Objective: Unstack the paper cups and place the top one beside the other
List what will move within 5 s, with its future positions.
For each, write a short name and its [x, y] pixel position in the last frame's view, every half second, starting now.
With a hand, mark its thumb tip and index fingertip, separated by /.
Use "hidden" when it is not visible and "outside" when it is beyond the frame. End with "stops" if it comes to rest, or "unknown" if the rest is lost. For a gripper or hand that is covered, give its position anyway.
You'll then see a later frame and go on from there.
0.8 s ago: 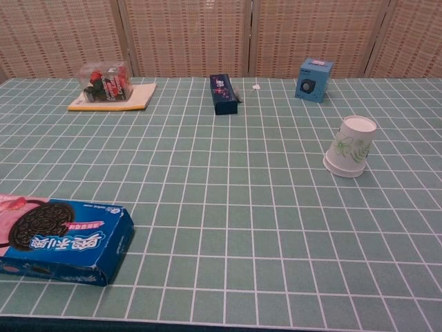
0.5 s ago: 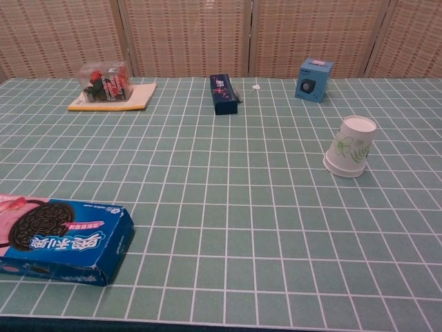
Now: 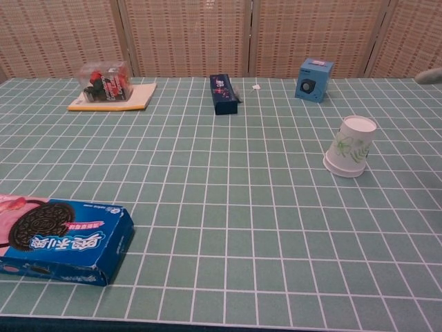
paper cup with green leaf print: [351, 144] [351, 144] [351, 144] [351, 144] [351, 144] [351, 144] [350, 142] [348, 127] [380, 94] [417, 101] [414, 134]
five-fingered robot hand: [441, 131]/[416, 80] [406, 122]/[371, 68] [392, 128]/[354, 78] [388, 137]/[353, 92] [381, 140]/[348, 100] [372, 140]/[345, 110] [364, 135]/[344, 115] [363, 119]/[344, 99] [400, 85]/[377, 64] [435, 92]/[416, 72] [433, 126]/[413, 107]

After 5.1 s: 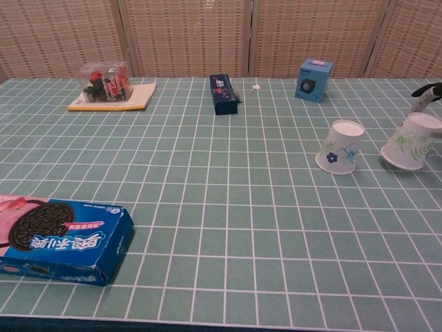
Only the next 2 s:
paper cup with green leaf print: [412, 141] [401, 147] stops
five-fingered robot hand: [431, 134]/[410, 115] [416, 140]/[396, 122] [421, 139]/[388, 97] outside outside

